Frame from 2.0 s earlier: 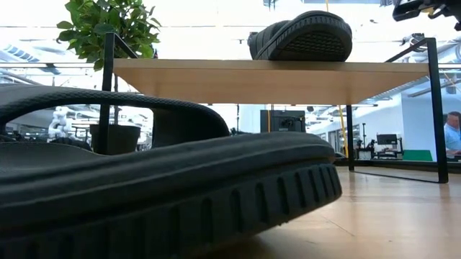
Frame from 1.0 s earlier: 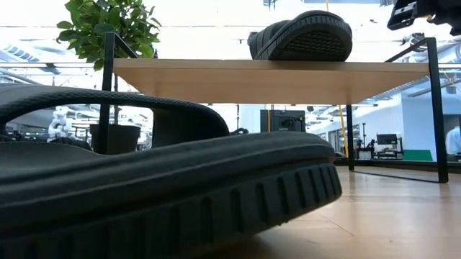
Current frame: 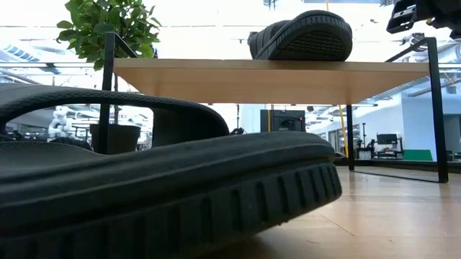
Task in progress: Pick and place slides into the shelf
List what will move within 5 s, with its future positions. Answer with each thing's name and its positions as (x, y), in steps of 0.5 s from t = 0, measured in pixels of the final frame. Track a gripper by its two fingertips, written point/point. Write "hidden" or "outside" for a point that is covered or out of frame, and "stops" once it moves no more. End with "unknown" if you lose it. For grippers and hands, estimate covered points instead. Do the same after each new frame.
black slide sandal: (300, 38) (300, 38) (298, 38) (297, 37) (295, 37) (292, 34) (314, 25) (331, 35) (342, 41) stops
wooden shelf with black metal frame: (271, 88) (271, 88) (271, 88) (271, 88) (271, 88) (272, 87) (277, 86) (279, 87) stops
robot's left gripper: outside outside outside (290, 7)/(307, 16) (294, 19)/(303, 25) (303, 11)/(304, 12) outside (341, 29)/(341, 29) (344, 25)/(344, 26) (344, 17)/(349, 30) outside

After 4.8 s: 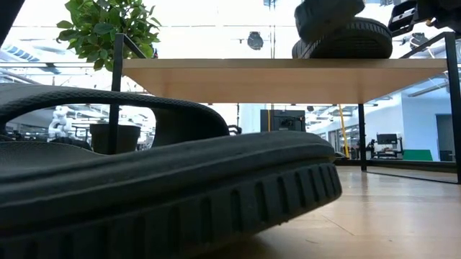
robot's left gripper: outside/(351, 12) outside outside outside outside outside outside (111, 15)/outside (109, 51)/outside (111, 73)/(81, 10) (127, 70)/(105, 12)

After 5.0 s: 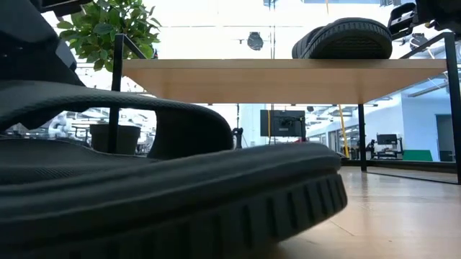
black slide sandal: (152, 181) (134, 125) (115, 70) (104, 36) hidden hidden (221, 15) (249, 28) (257, 37) (260, 43) (262, 43)
robot's left gripper: (127, 70)/(105, 12) (140, 104)/(117, 50) (94, 3)/outside outside outside outside outside (245, 6)/(245, 6) (248, 14)/(248, 14) (253, 39)/(253, 39) (261, 47)/(259, 42)

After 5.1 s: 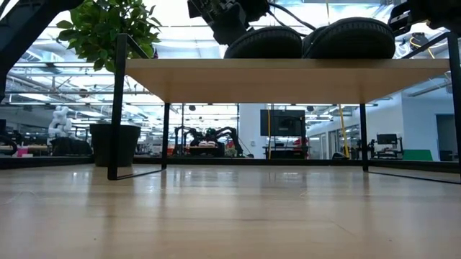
robot's left gripper: (262, 47)/(258, 42) (264, 49)/(258, 37) (262, 36)/(262, 36) (263, 25)/(263, 25) (263, 33)/(263, 31) (266, 46)/(261, 32) (269, 51)/(259, 20) (273, 43)/(264, 18) outside outside outside

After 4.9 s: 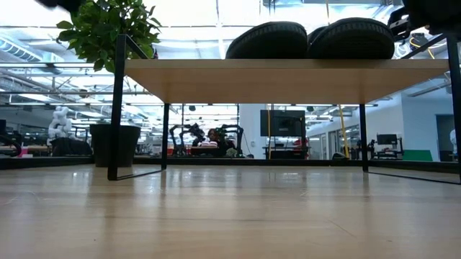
black slide sandal: (349, 40) (349, 40) (349, 40) (349, 40) (349, 40) (349, 40) (350, 40) (351, 40) (350, 41) (345, 43) (335, 41)
robot's left gripper: outside (149, 0)/(149, 0) (151, 10)/(150, 10) (151, 9)/(150, 8) (151, 11)/(151, 10) (151, 21)/(150, 21) stops
robot's right gripper: outside (389, 2)/(389, 2) outside/(365, 6) (343, 9)/(330, 20) (332, 17)/(320, 38) (335, 33)/(323, 56) (347, 28)/(331, 53) (338, 43)/(336, 46) (336, 51)/(336, 51) (337, 42)/(336, 42) (339, 28)/(339, 29)

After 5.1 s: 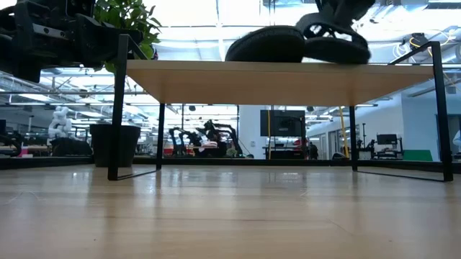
black slide sandal: (333, 41) (344, 48) (340, 49) (342, 48) stops
robot's left gripper: (151, 24)/(151, 24) (151, 25)/(150, 25) (151, 28)/(150, 28) (150, 28)/(150, 28) (150, 28)/(150, 28) (151, 28)/(150, 28) (151, 28)/(151, 28) (151, 29)/(151, 29) (155, 31)/(155, 31) outside outside
robot's right gripper: (337, 22)/(337, 22) (337, 37)/(337, 38) (331, 43)/(330, 43) (330, 49)/(327, 53) (334, 46)/(323, 60) (333, 32)/(316, 50) outside outside outside outside outside

